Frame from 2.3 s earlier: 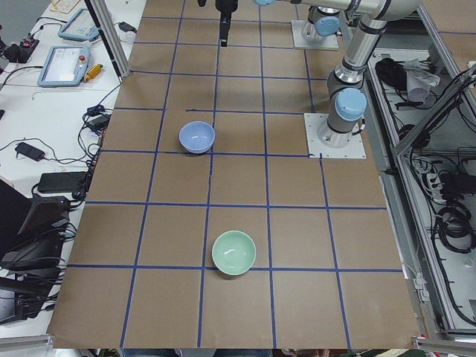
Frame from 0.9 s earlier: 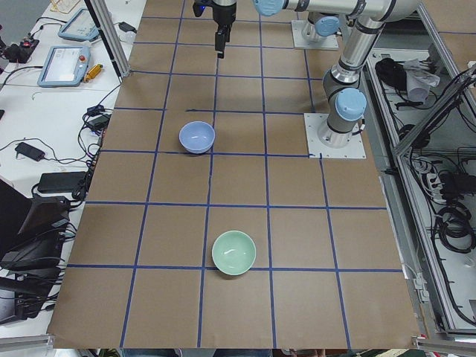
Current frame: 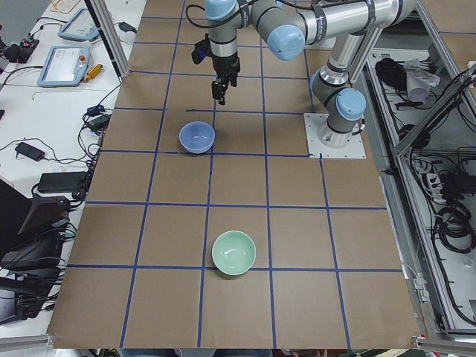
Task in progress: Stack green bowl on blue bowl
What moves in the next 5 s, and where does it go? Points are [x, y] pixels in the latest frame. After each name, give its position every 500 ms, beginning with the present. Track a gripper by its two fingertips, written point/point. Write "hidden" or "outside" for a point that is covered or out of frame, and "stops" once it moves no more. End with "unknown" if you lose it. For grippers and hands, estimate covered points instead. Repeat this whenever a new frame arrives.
robot's left gripper: [223, 104]/[233, 88] [236, 139]/[250, 121] [247, 174]/[267, 159] [253, 208]/[276, 198] [248, 234]/[272, 227] [239, 248]/[264, 245] [241, 252]/[265, 250] [244, 255]/[265, 253] [248, 255]/[261, 254] [252, 254]/[257, 254] [254, 254]/[255, 254]

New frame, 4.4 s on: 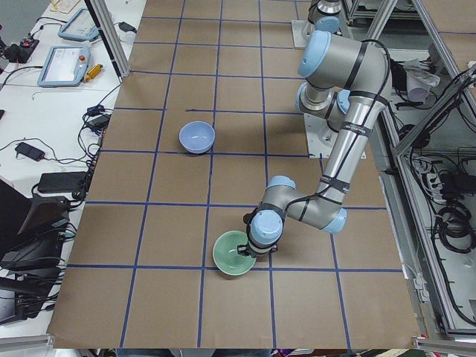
green bowl: [235, 253] [235, 254] [235, 254] [234, 254] [232, 254] [218, 220] [198, 173] [178, 126] [181, 121] [188, 123] [192, 126]
robot's left gripper: [251, 254]/[258, 254] [254, 254]/[255, 254] [254, 254]/[255, 254] [254, 254]/[255, 254] [253, 253]/[254, 253] [244, 242]/[245, 242] [213, 192]/[214, 192] [196, 131]/[198, 131] [200, 111]/[202, 111] [209, 121]/[210, 121] [212, 129]/[213, 129]

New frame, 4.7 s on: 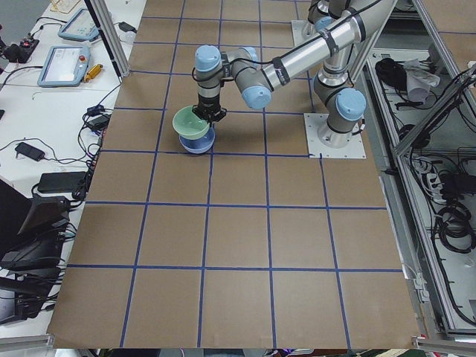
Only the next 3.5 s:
green bowl: [191, 123] [193, 127] [196, 131] [198, 135] stops
robot's left gripper: [210, 126]/[211, 126] [214, 131]/[215, 131] [213, 132]/[219, 133] [204, 120]/[225, 120] [199, 91]/[219, 86] [208, 67]/[223, 56] [219, 59]/[226, 45] [228, 53]/[231, 39]

